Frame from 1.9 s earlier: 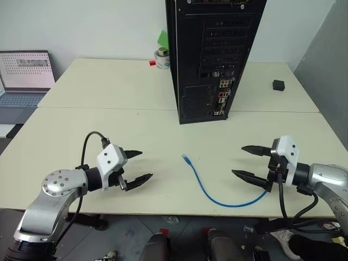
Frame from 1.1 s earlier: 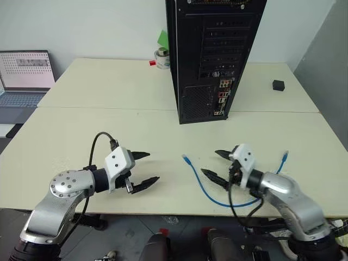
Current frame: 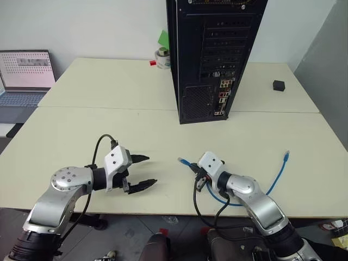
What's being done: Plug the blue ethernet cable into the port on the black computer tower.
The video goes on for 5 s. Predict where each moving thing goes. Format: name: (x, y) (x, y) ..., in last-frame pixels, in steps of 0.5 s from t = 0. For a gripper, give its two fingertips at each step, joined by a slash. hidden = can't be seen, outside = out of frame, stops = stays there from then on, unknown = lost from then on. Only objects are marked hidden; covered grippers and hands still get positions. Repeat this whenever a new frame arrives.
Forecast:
blue ethernet cable: (237, 205) (235, 202) (234, 201) (234, 200) (233, 204) (234, 200) (235, 195) stops
left gripper: (150, 158)/(158, 180) (162, 156)/(167, 178) (168, 159)/(171, 176) (170, 165)/(172, 174) (177, 166)/(177, 172) (181, 158)/(178, 166) (181, 152)/(178, 161) (181, 151)/(177, 159) stops
right gripper: (191, 163)/(189, 166) (182, 164)/(181, 167) (181, 166)/(180, 168) (181, 167)/(180, 170) (193, 158)/(191, 173) (192, 152)/(187, 169) (183, 153)/(178, 162) (179, 154)/(177, 158) stops

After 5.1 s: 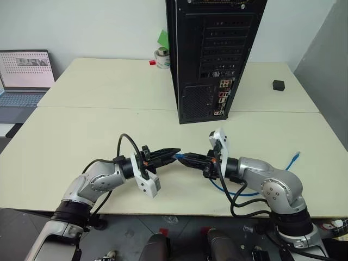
blue ethernet cable: (235, 194) (237, 195) (247, 175) (255, 169) (254, 169) (254, 168) (252, 167) (250, 166) (249, 165) stops
left gripper: (181, 150)/(177, 158) (163, 140)/(167, 153) (175, 115)/(184, 125) (178, 108)/(189, 117) (180, 106)/(191, 115) (180, 106)/(191, 115) (179, 106)/(191, 115) (178, 107)/(189, 116) (176, 107)/(187, 117) (174, 107)/(185, 116) (173, 107)/(184, 116)
right gripper: (181, 155)/(177, 159) (188, 150)/(185, 153) (219, 111)/(216, 114) (226, 99)/(222, 101) (225, 98)/(221, 99) (224, 97)/(221, 99) (223, 97)/(220, 98) (222, 96)/(219, 98) (222, 95)/(219, 97) (221, 95)/(217, 96) (223, 97)/(214, 99)

